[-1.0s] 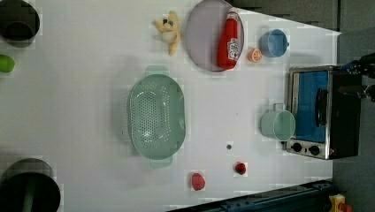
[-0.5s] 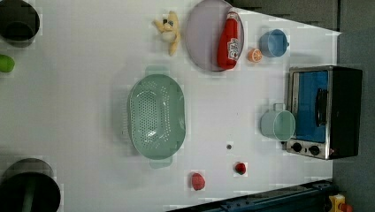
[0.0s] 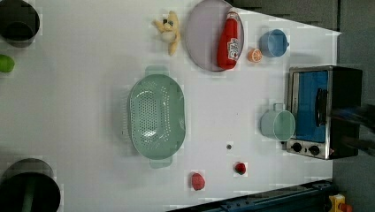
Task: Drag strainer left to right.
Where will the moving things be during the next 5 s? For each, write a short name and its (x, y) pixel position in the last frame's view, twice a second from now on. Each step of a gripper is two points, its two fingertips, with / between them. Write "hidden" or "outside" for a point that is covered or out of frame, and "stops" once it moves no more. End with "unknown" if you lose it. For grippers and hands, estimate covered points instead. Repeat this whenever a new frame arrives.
green oval strainer: (156, 117) (156, 117) (156, 117) (157, 117) (160, 117) (167, 115) (179, 113) (190, 113) (200, 116) (220, 115) (240, 115)
black two-finger gripper: (328, 114)/(340, 140) (198, 115)/(220, 140) (161, 115)/(174, 145) (150, 106)/(157, 135) (160, 110)/(166, 136) (169, 104)/(173, 130) (182, 100)/(185, 126) (195, 99)/(196, 124) (204, 101)/(206, 127) (223, 100)/(225, 125) (242, 101)/(245, 125)

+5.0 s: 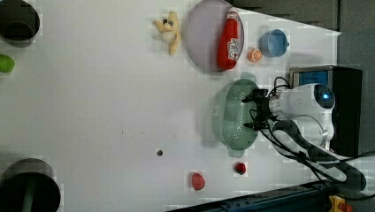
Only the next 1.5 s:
green oval strainer: (240, 115) (248, 115) (250, 117) (252, 118)
black two-finger gripper: (241, 101)/(244, 125) (251, 100)/(254, 123) (260, 103)/(267, 127) (270, 106)/(280, 131)

